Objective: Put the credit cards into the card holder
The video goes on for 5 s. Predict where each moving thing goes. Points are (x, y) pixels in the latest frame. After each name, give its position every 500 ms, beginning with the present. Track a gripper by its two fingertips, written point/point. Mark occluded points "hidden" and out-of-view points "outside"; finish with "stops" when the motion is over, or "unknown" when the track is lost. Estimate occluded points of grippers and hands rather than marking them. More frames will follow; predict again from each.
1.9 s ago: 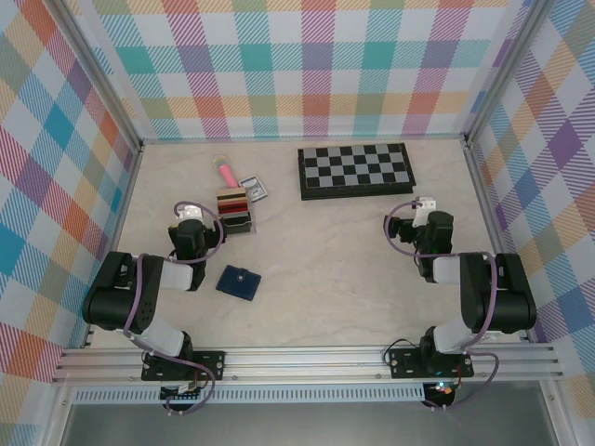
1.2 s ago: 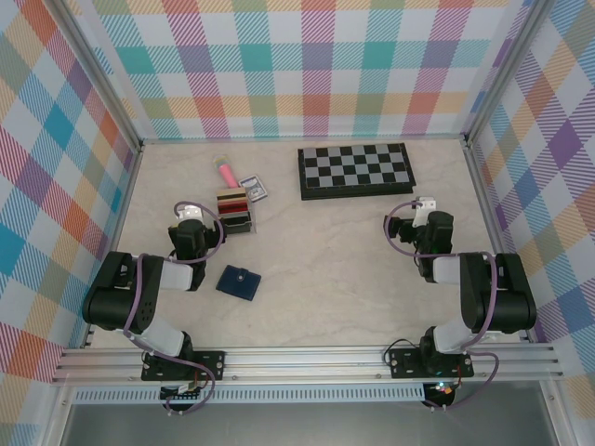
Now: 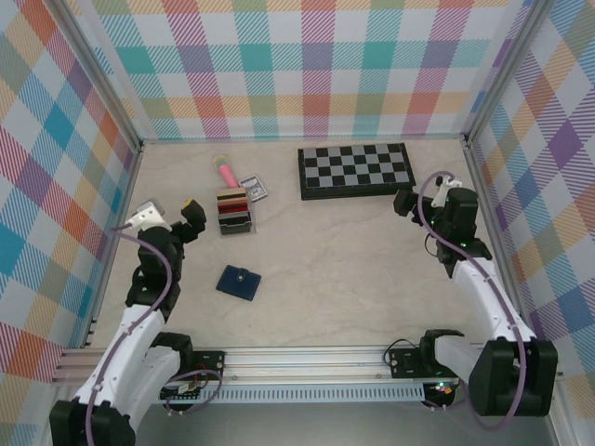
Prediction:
navy blue card holder wallet: (239, 282) (239, 282) (258, 279) (305, 269) (315, 267) (314, 267) (317, 265) (322, 264) (324, 265) (324, 267) (321, 269)
robot's left gripper: (160, 218)/(190, 202) (226, 255)/(245, 242) (239, 280)/(262, 271) (305, 261)/(326, 260) (283, 264)/(303, 258) (292, 270)/(307, 263) (303, 264)/(307, 262) (310, 261)/(310, 261) (313, 261)/(313, 261) (311, 265)/(311, 265) (307, 266)/(307, 266)
robot's right gripper: (400, 194)/(430, 202) (369, 225)/(386, 234) (346, 243)/(364, 251) (362, 250)/(376, 256) (329, 251)/(334, 253) (322, 270)/(325, 272) (323, 269)/(327, 271) (325, 257)/(335, 259) (323, 261)/(337, 260) (320, 265)/(332, 264) (334, 264)/(336, 264)

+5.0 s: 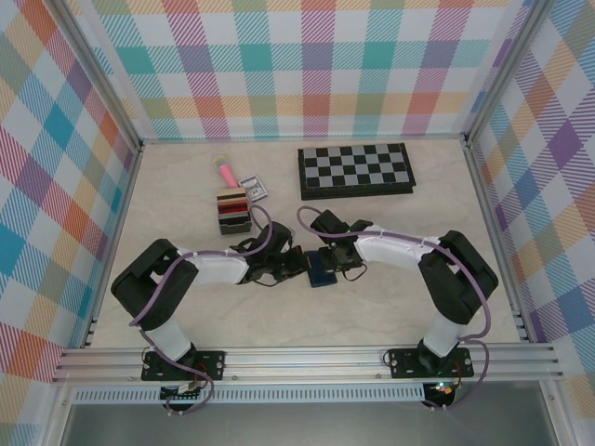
navy blue card holder wallet: (321, 269) (322, 270) (323, 272) (324, 274) (323, 277) (322, 280) (316, 285) stops
clear box of cards: (235, 211) (235, 211) (235, 211) (235, 211) (235, 211) (235, 211) (235, 211) (235, 211) (235, 211) (244, 210) (292, 223)
black credit card: (236, 228) (236, 228) (236, 228) (236, 228) (236, 228) (236, 228) (236, 228) (236, 228) (236, 228) (242, 227) (284, 236)
robot's left gripper: (307, 266)/(307, 266) (310, 266)/(310, 266) (311, 268)/(311, 268) (311, 271)/(311, 271) (311, 272)/(311, 272) (310, 274)/(310, 274) (296, 281)/(304, 280) (222, 213)/(249, 199) (210, 214)/(231, 194) (230, 205)/(247, 187) (281, 211)/(301, 201)
robot's right gripper: (333, 264)/(336, 264) (342, 267)/(349, 266) (352, 263)/(361, 262) (339, 257)/(355, 256) (346, 269)/(357, 267) (352, 268)/(360, 267) (359, 279)/(371, 278) (347, 247)/(367, 247) (338, 247)/(359, 248) (337, 251)/(358, 252) (341, 253)/(361, 256)

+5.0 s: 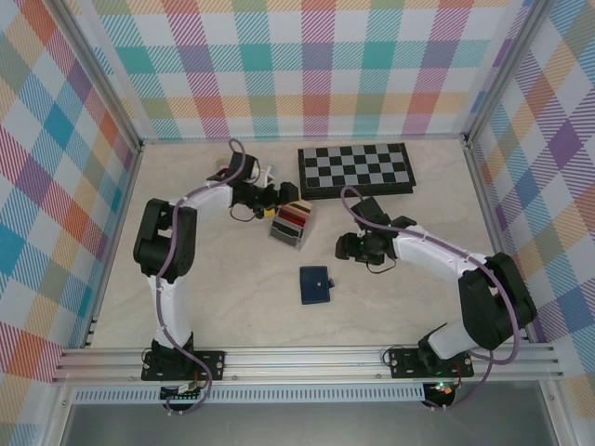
clear box of cards: (292, 223) (323, 234) (324, 235) (324, 236) (324, 237) (328, 235) (331, 234) (333, 234) (336, 233) stops
black credit card: (284, 236) (308, 240) (310, 240) (310, 240) (310, 240) (313, 240) (316, 239) (319, 236) (334, 225) (336, 218) (335, 213)
robot's left gripper: (280, 211)/(300, 201) (329, 214)/(349, 209) (282, 209)/(308, 200) (258, 240)/(283, 225) (251, 240)/(275, 224) (249, 239)/(273, 224) (249, 240)/(274, 224) (251, 242)/(275, 227) (268, 237)/(288, 223) (318, 219)/(326, 210) (329, 211)/(330, 209)
robot's right gripper: (341, 253)/(360, 256) (360, 252)/(378, 260) (346, 226)/(363, 228) (311, 234)/(323, 230) (310, 235)/(322, 230) (315, 233)/(326, 228) (320, 230)/(326, 227) (322, 227)/(324, 227) (327, 226)/(327, 226) (343, 216)/(343, 216) (342, 210)/(343, 211)

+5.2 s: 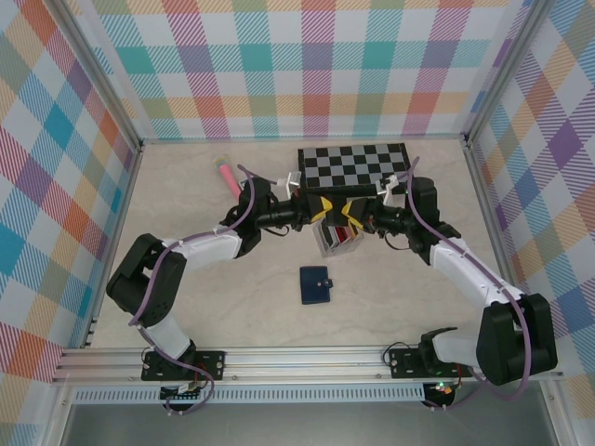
black credit card: (337, 211) (340, 222) (344, 233) (333, 262) (333, 277) (344, 279) (348, 282) (348, 282) (349, 282) (349, 282) (350, 276)
robot's left gripper: (331, 207)/(331, 207) (336, 210)/(336, 210) (321, 227)/(330, 219) (284, 251)/(301, 244) (279, 263)/(299, 258) (295, 267)/(321, 269) (304, 272)/(334, 277) (302, 272)/(331, 278) (301, 271)/(326, 276) (291, 270)/(305, 273) (288, 279)/(288, 279)
robot's right gripper: (342, 211)/(344, 213) (346, 213)/(347, 215) (349, 222)/(349, 223) (333, 263)/(334, 263) (335, 273)/(336, 273) (349, 276)/(350, 276) (352, 278)/(353, 278) stops

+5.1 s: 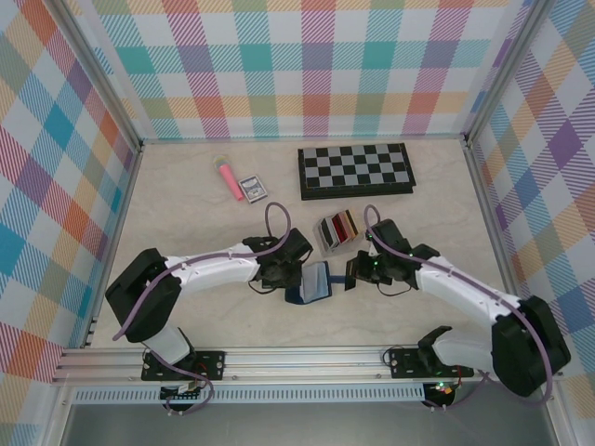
navy blue card holder wallet: (310, 283) (319, 281) (321, 281) stops
black credit card: (351, 275) (348, 265) stops
robot's left gripper: (289, 280)/(289, 280) (301, 276)/(301, 276) stops

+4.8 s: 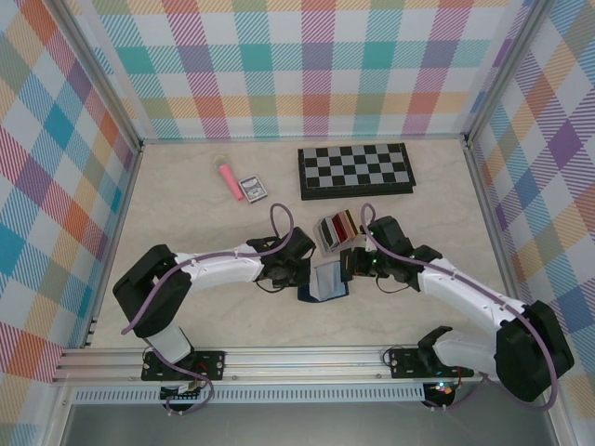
black credit card: (346, 266) (345, 266) (346, 266) (346, 267) (347, 268) (339, 274) (336, 267) (333, 259) (343, 264) (352, 270) (353, 272)
robot's right gripper: (348, 263)/(350, 263) (346, 264)/(348, 264) (347, 264)/(348, 264) (348, 264)/(349, 264) (348, 266)/(349, 266) (343, 271)/(343, 271) (332, 269)/(333, 269) (331, 259)/(332, 260) (350, 263)/(351, 263) stops

